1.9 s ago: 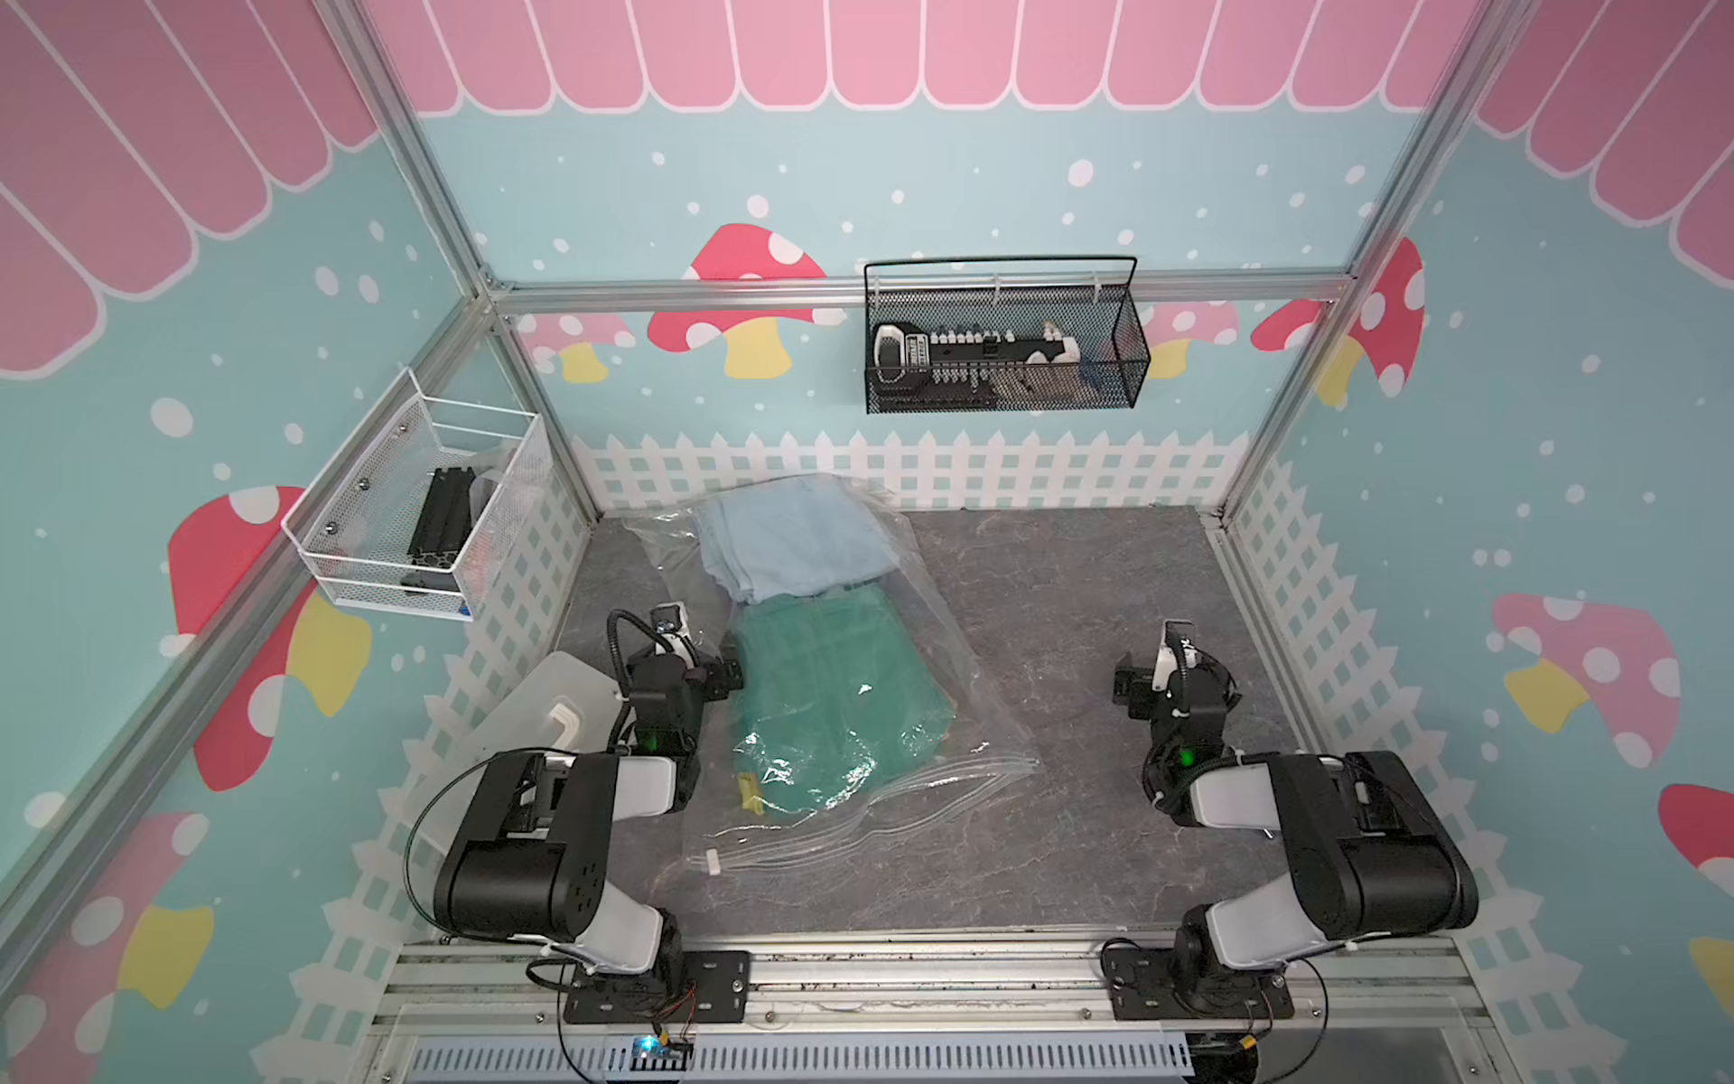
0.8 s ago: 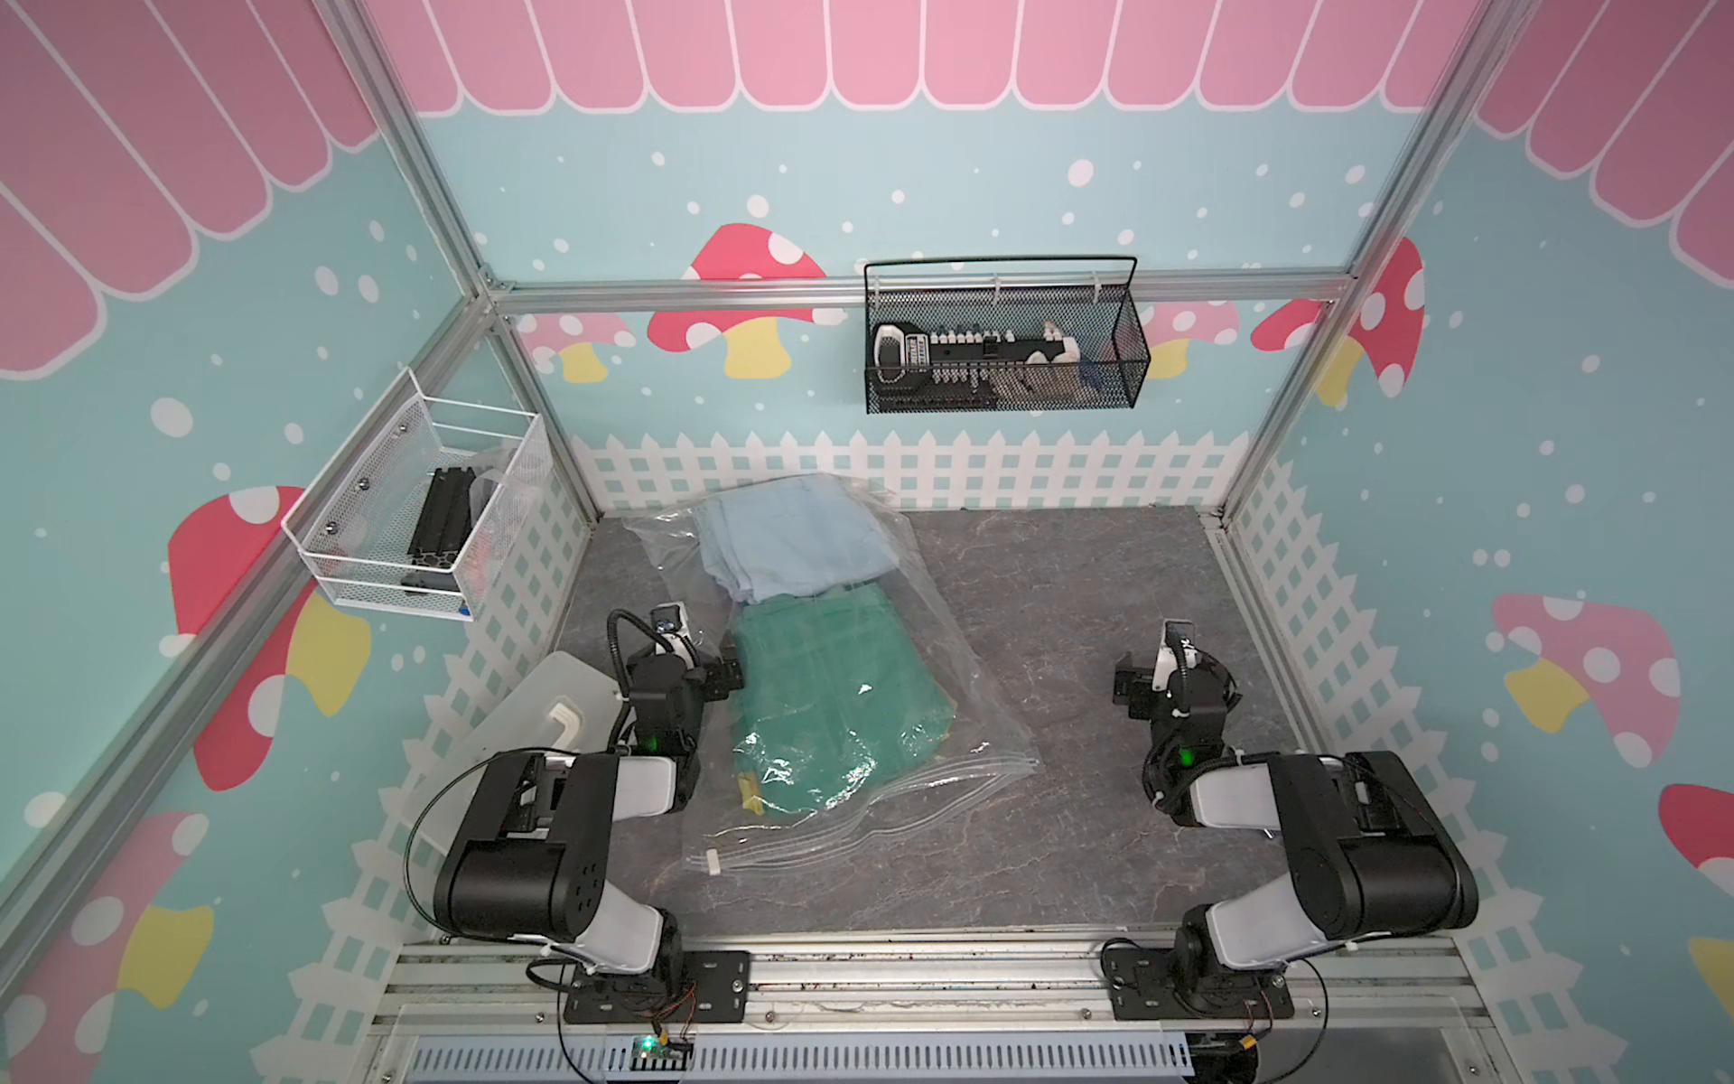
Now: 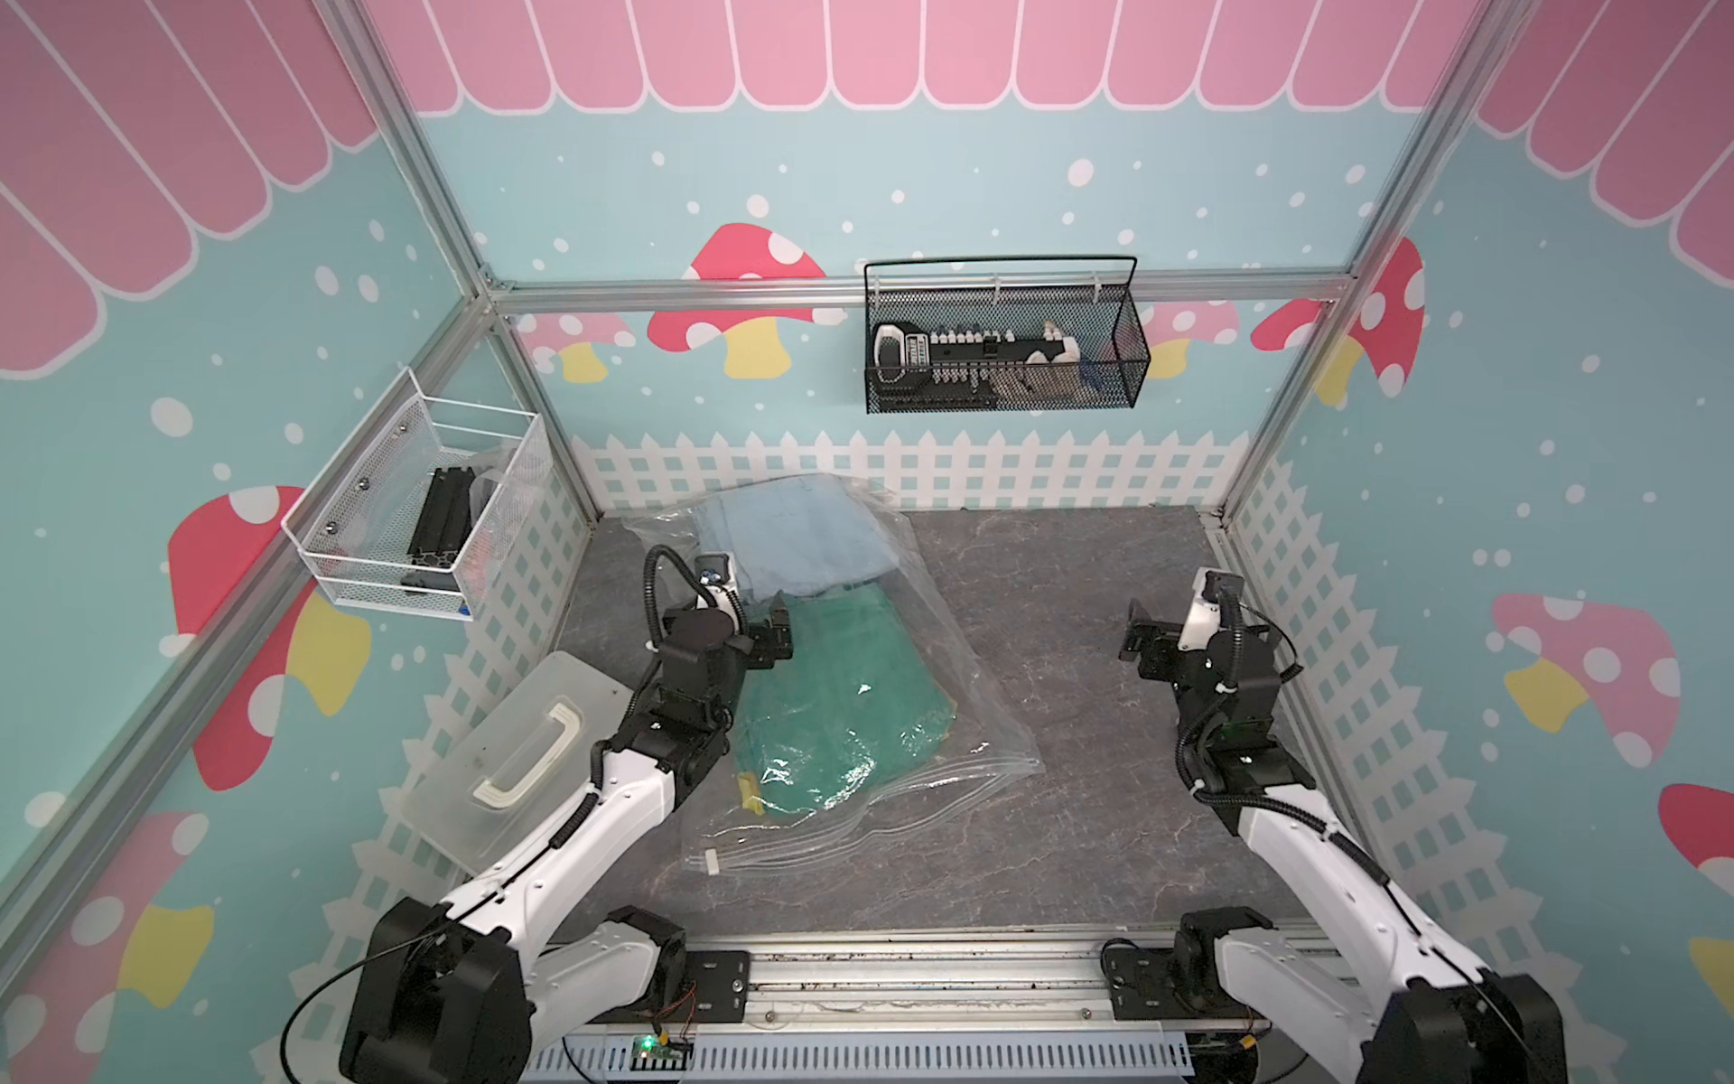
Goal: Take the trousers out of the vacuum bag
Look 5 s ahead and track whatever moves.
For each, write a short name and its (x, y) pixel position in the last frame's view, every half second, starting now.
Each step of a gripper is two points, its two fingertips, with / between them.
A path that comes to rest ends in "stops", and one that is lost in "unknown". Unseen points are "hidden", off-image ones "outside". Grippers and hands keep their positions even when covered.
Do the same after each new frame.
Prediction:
robot's left gripper: (707, 597)/(781, 597) (813, 686)/(885, 716) (829, 785)/(895, 825) (837, 804)/(870, 821) (860, 779)/(862, 780) (877, 737)/(880, 738) (877, 743)/(880, 744) (882, 745)/(884, 746) (890, 749)/(892, 750) (900, 749)/(902, 750) (930, 753)/(932, 754)
robot's right gripper: (1133, 603)/(1208, 612) (1095, 691)/(1146, 703) (1080, 734)/(1119, 746) (1043, 741)/(1080, 750) (993, 730)/(1023, 729) (937, 794)/(962, 789) (911, 782)/(935, 784) (913, 754)/(939, 762) (917, 747)/(944, 758) (923, 739)/(931, 743) (967, 721)/(969, 722)

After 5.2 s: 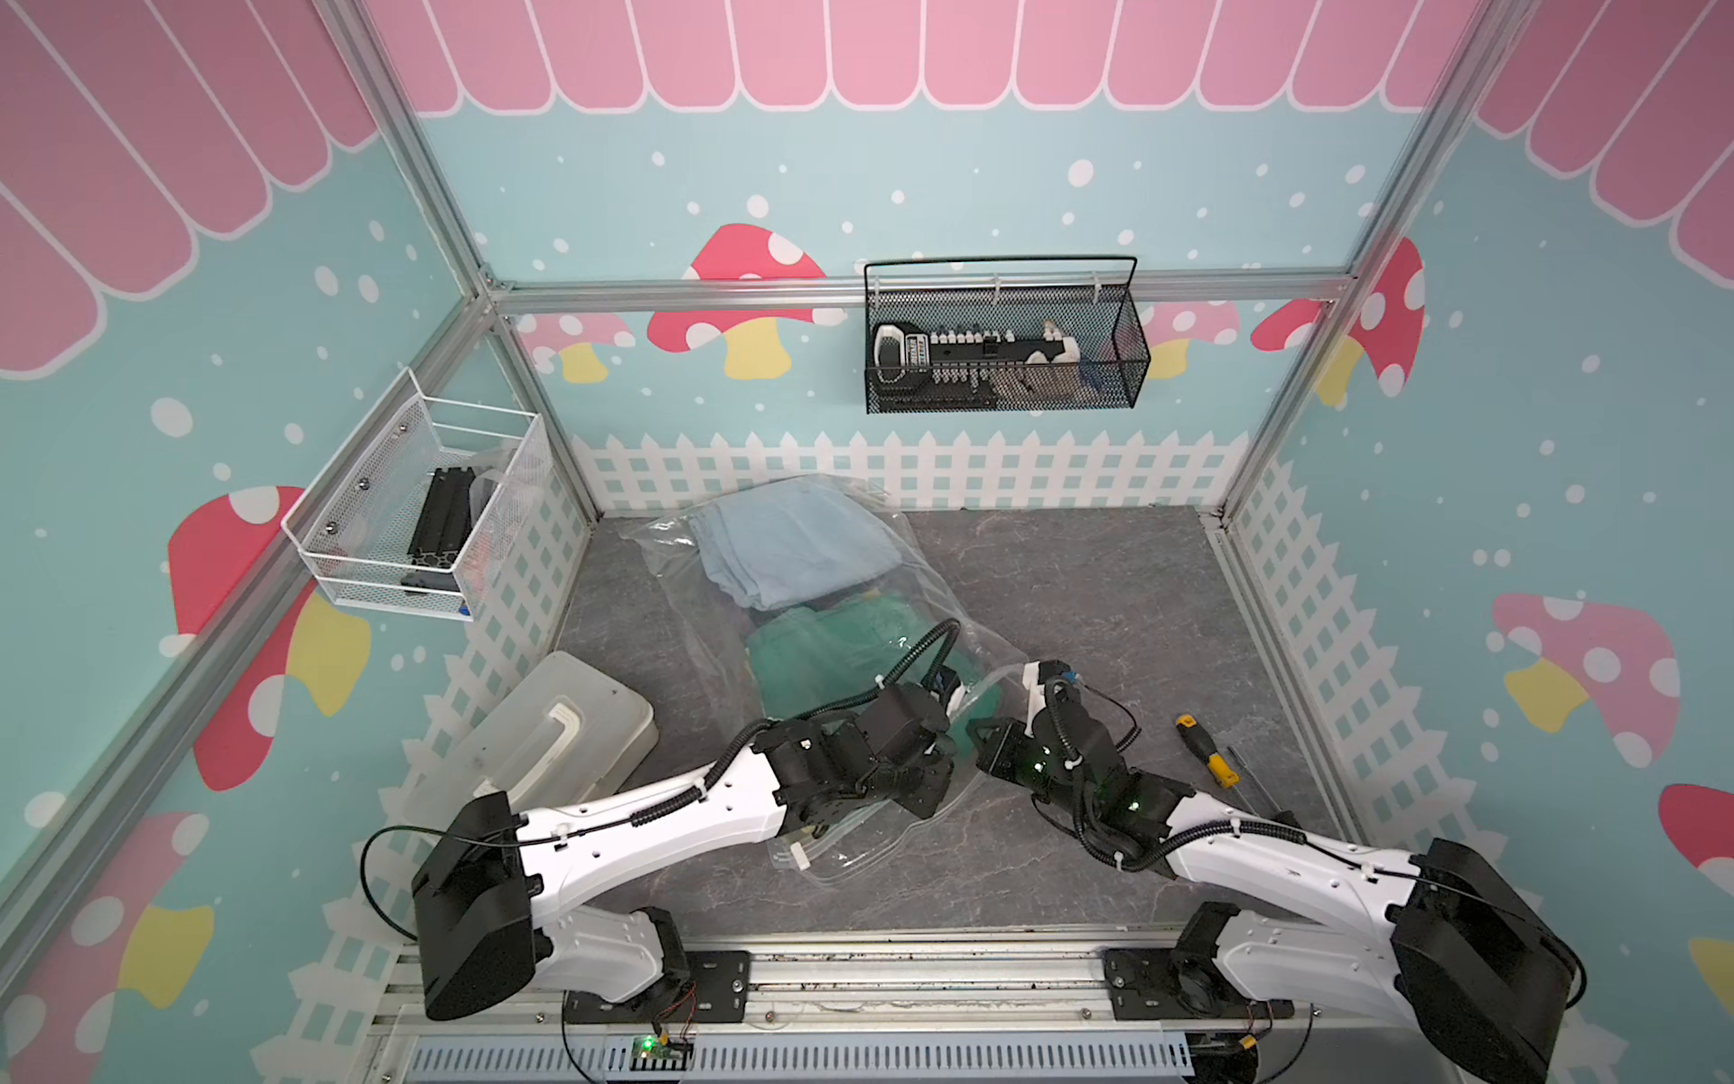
green folded trousers: (862, 699) (881, 713) (900, 726) (908, 732) (908, 732) (908, 732) (908, 733) (915, 743) (929, 755) stops
robot's left gripper: (935, 758)/(950, 768) (944, 809)/(982, 846) (938, 797)/(993, 844) (942, 806)/(964, 824) (951, 810)/(953, 812) (952, 809)/(953, 811) (938, 800)/(965, 820) (912, 793)/(965, 828) (913, 790)/(969, 828) (929, 831)/(992, 889) (901, 823)/(964, 866)
robot's right gripper: (971, 726)/(973, 727) (985, 737)/(986, 738) (1003, 754)/(1004, 755) (1006, 761)/(1007, 762) (995, 760)/(1020, 777) (979, 754)/(1007, 774) (982, 745)/(995, 752) (998, 745)/(1001, 747) (1012, 761)/(1017, 762) stops

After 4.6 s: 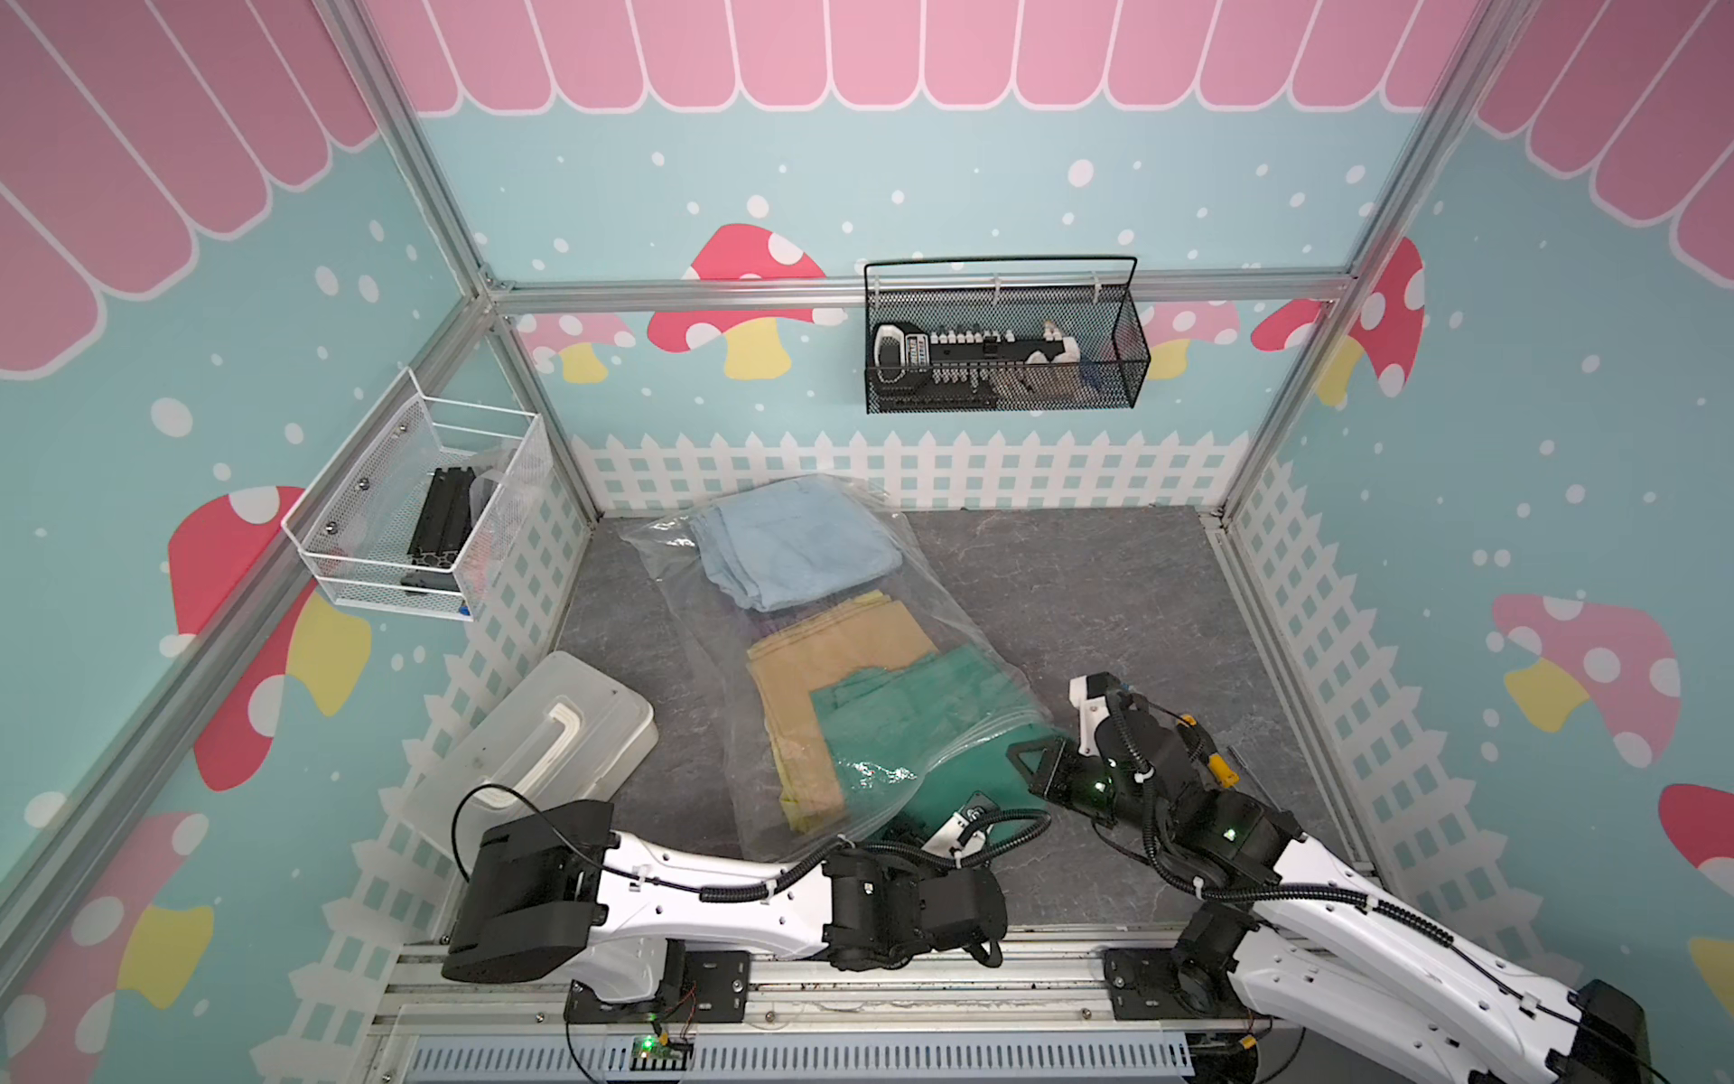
green folded trousers: (935, 753) (935, 753) (935, 753) (935, 753) (936, 754) (947, 760) (980, 778) (1036, 790) (1102, 785) (1152, 777) (1179, 745)
robot's left gripper: (926, 829)/(990, 884) (901, 824)/(959, 863) (904, 826)/(942, 848) (904, 826)/(937, 845) (922, 831)/(928, 835) (932, 845)/(938, 849) (951, 850)/(957, 856) (1000, 858)/(1007, 866) (1048, 862)/(1055, 870) (1094, 858)/(1101, 867) (1101, 803)/(1107, 811)
robot's right gripper: (1010, 751)/(1014, 753) (1010, 751)/(1014, 753) (1009, 753)/(1013, 755) (1009, 753)/(1013, 755) (1007, 755)/(1011, 757) (1011, 759)/(1016, 760) (1032, 767)/(1036, 768) (1076, 766)/(1080, 766) (1130, 757)/(1133, 756) (1175, 734)/(1179, 735) (1163, 689)/(1170, 690)

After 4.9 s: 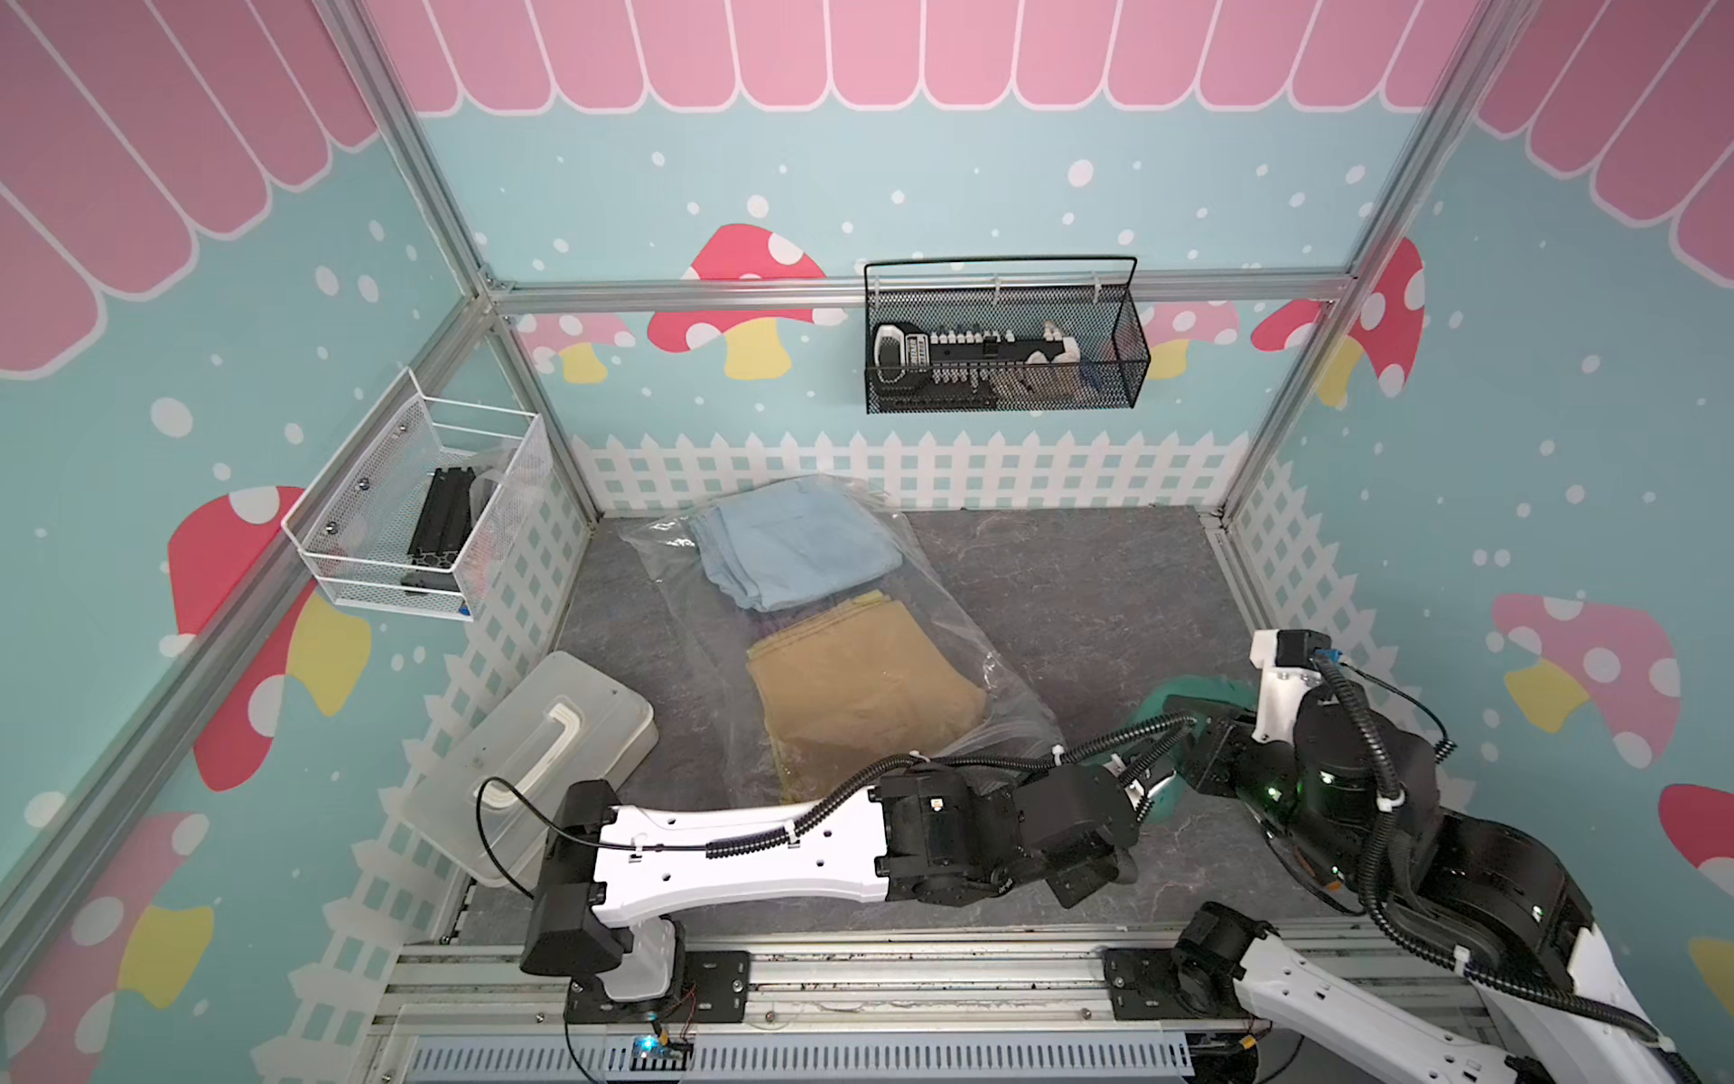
green folded trousers: (1181, 753) (1170, 712) (1158, 670) (1142, 625) (1122, 593) (1115, 600) (1113, 632) (1100, 665) (1102, 678) stops
robot's left gripper: (1105, 814)/(1111, 823) (1117, 752)/(1123, 760) (1119, 689)/(1125, 696) (1092, 617)/(1097, 623) (1062, 568)/(1066, 573) (1045, 609)/(1049, 615) (1056, 658)/(1062, 665) (1036, 699)/(1064, 740) (993, 734)/(1030, 772) (922, 751)/(965, 783) (877, 740)/(932, 775)
robot's right gripper: (1168, 699)/(1174, 700) (1173, 655)/(1180, 656) (1176, 623)/(1183, 625) (1173, 580)/(1179, 583) (1150, 547)/(1154, 550) (1138, 558)/(1141, 561) (1141, 605)/(1145, 608) (1154, 656)/(1158, 660) (1155, 695)/(1163, 702) (1160, 707)/(1203, 743) (1174, 703)/(1225, 741)

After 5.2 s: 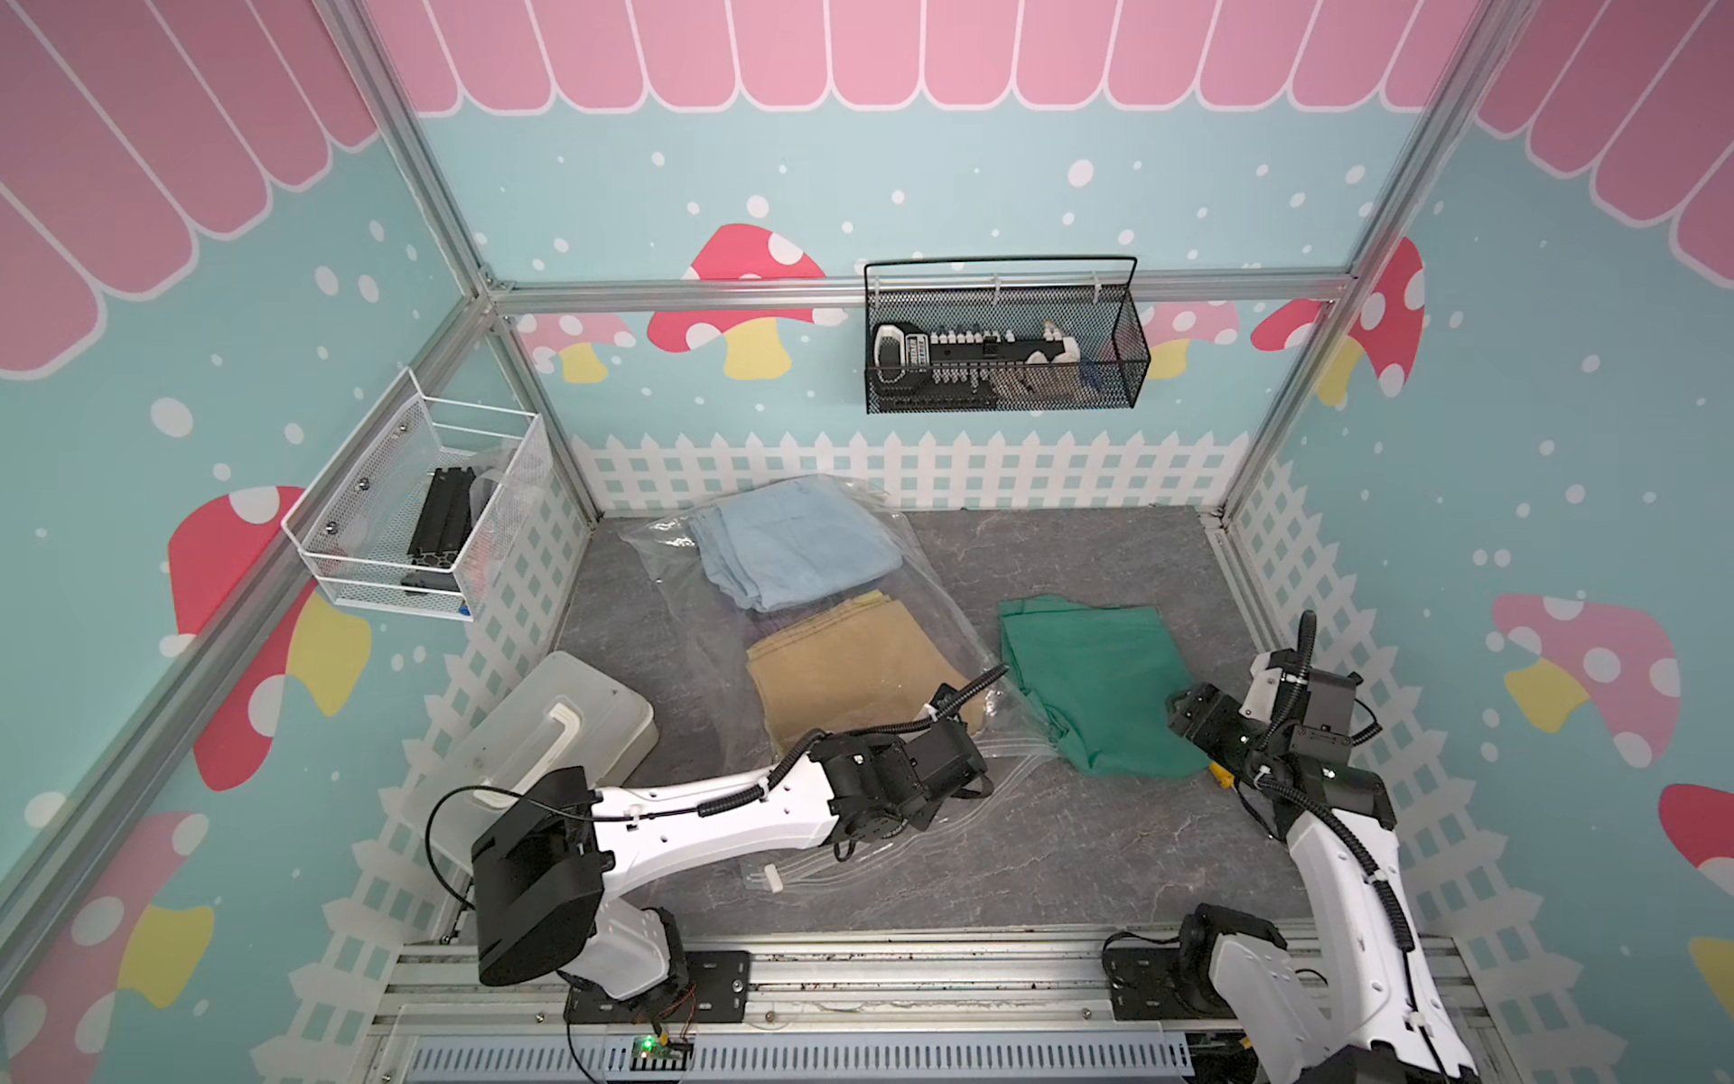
clear plastic vacuum bag: (832, 683) (824, 681) (818, 680) (820, 681) (824, 683) (822, 682) (817, 681) (811, 681) (802, 682) stops
tan folded garment: (856, 705) (856, 705) (856, 705) (856, 705) (856, 705) (854, 705) (848, 705) (833, 706) (812, 708) (791, 710) (791, 710)
robot's left gripper: (900, 755)/(926, 772) (860, 777)/(861, 778) (812, 766)/(814, 766) (821, 777)/(847, 785) (884, 712)/(950, 735) (842, 732)/(913, 744) (820, 743)/(890, 756) (801, 747)/(872, 762) (825, 743)/(893, 759) (907, 732)/(967, 745) (942, 725)/(998, 738)
robot's right gripper: (1170, 699)/(1217, 734) (1088, 698)/(1131, 712) (1046, 735)/(1085, 739) (1033, 720)/(1069, 720) (1032, 698)/(1066, 697) (999, 689)/(1034, 689) (941, 713)/(972, 709) (873, 751)/(902, 745) (925, 715)/(957, 711) (1016, 684)/(1049, 680) (1014, 676)/(1045, 669)

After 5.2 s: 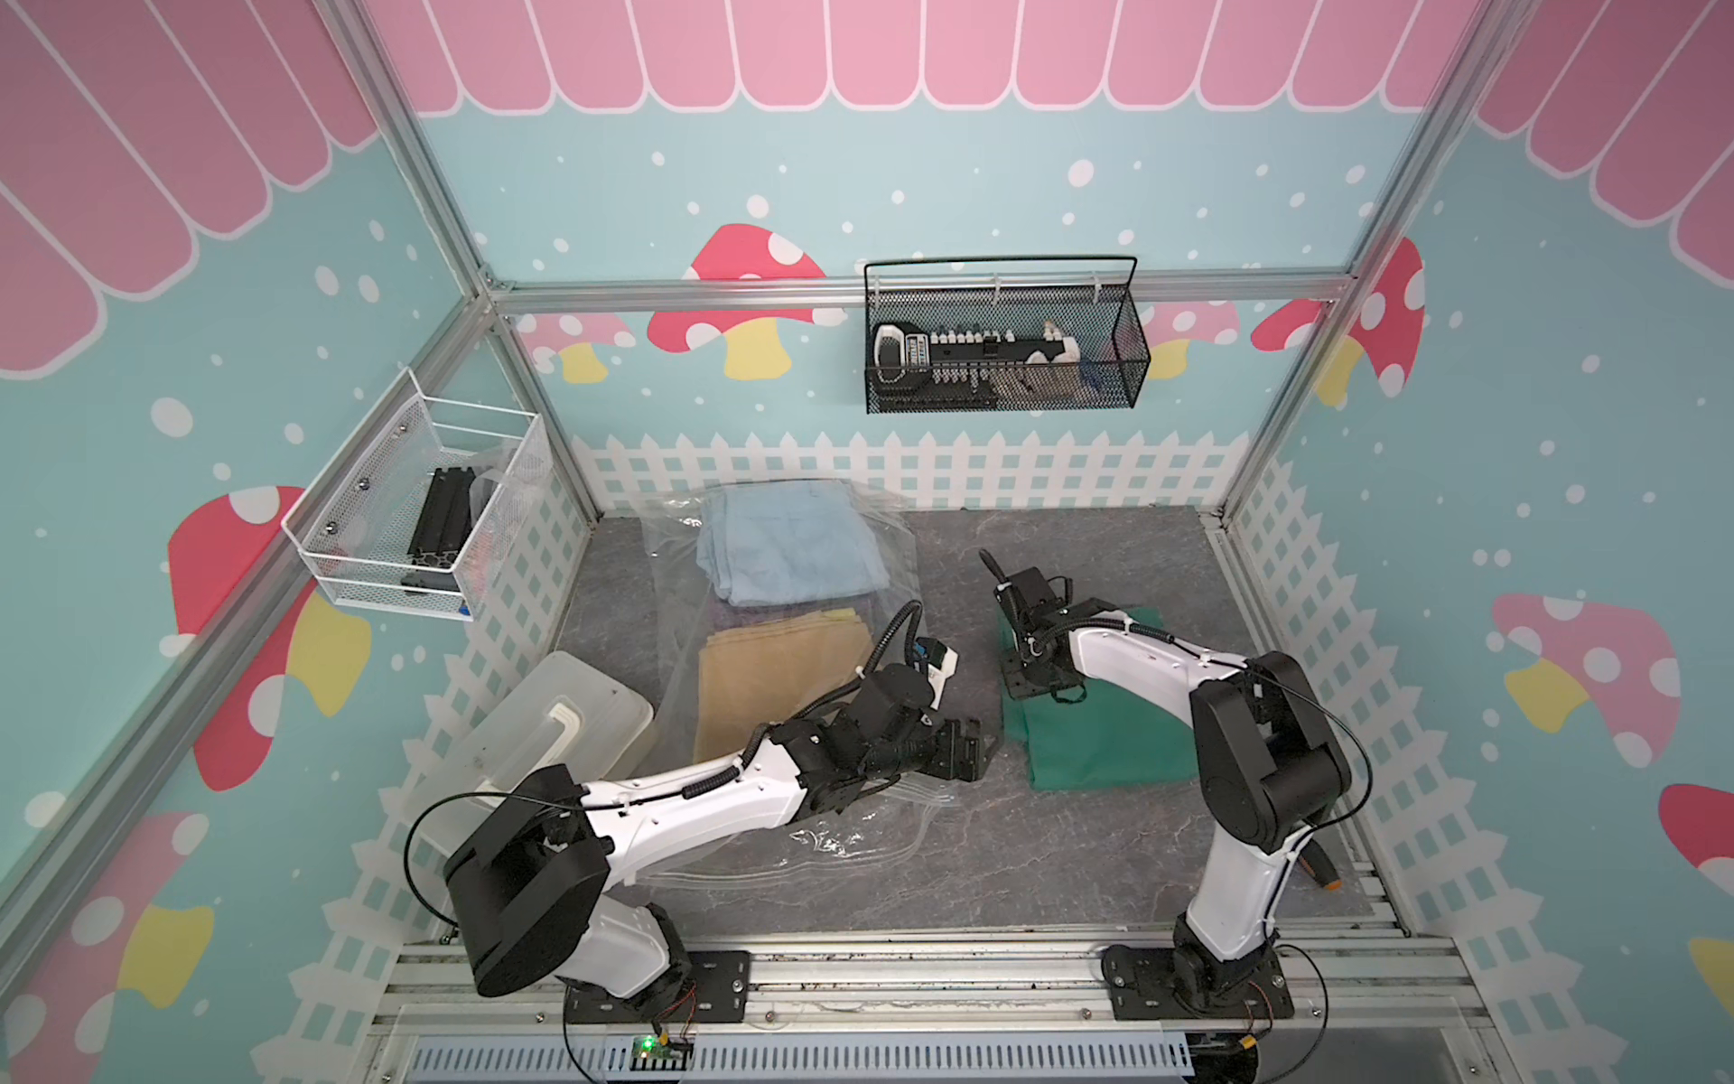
robot's left gripper: (946, 727)/(1002, 740) (943, 734)/(998, 746) (931, 747)/(985, 759) (950, 744)/(994, 753) (978, 727)/(1014, 728) (993, 720)/(1023, 720) (986, 720)/(1017, 719) (998, 722)/(1006, 722) (1009, 724)/(1011, 723) (1026, 728)/(1028, 728) (1048, 747)/(1050, 747)
robot's right gripper: (1017, 683)/(1046, 676) (1027, 676)/(1036, 673) (1026, 661)/(1030, 660) (1024, 654)/(1028, 653) (1026, 654)/(1030, 653) (1025, 655)/(1030, 654) (1025, 659)/(1029, 658) (1024, 659)/(1028, 659) (1026, 658)/(1030, 658) (1028, 656)/(1032, 655) (1035, 635)/(1039, 634)

